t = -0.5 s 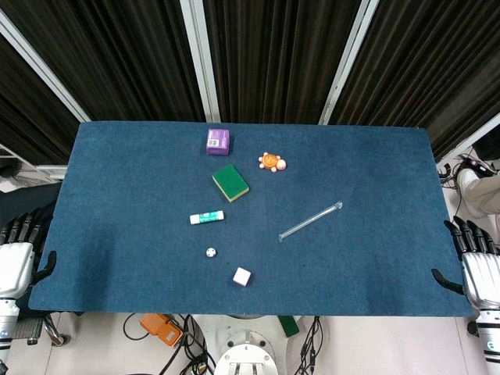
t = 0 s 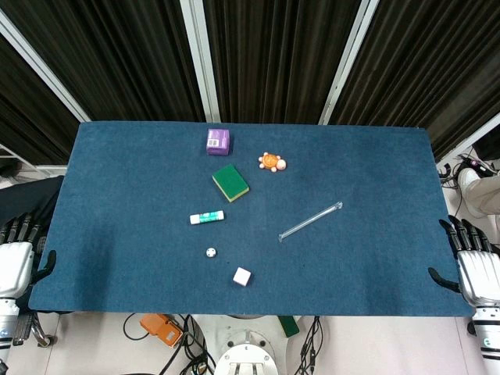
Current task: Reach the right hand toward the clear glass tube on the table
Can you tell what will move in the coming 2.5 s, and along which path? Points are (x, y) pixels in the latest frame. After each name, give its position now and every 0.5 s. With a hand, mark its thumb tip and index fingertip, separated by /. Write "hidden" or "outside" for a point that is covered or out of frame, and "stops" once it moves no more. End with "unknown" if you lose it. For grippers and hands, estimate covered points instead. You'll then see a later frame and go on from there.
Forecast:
clear glass tube: (311, 221) (311, 221) (311, 221) (311, 221) (311, 221) (307, 209)
left robot hand: (53, 252)/(40, 220) (50, 251)/(37, 220) (47, 250)/(33, 223) (45, 249)/(30, 223) (42, 248)/(25, 223) (40, 248)/(23, 221)
right robot hand: (430, 269)/(441, 221) (384, 249)/(378, 211) (330, 224)/(320, 200) (318, 227)/(311, 210) (312, 227)/(308, 216) (307, 213)/(305, 205)

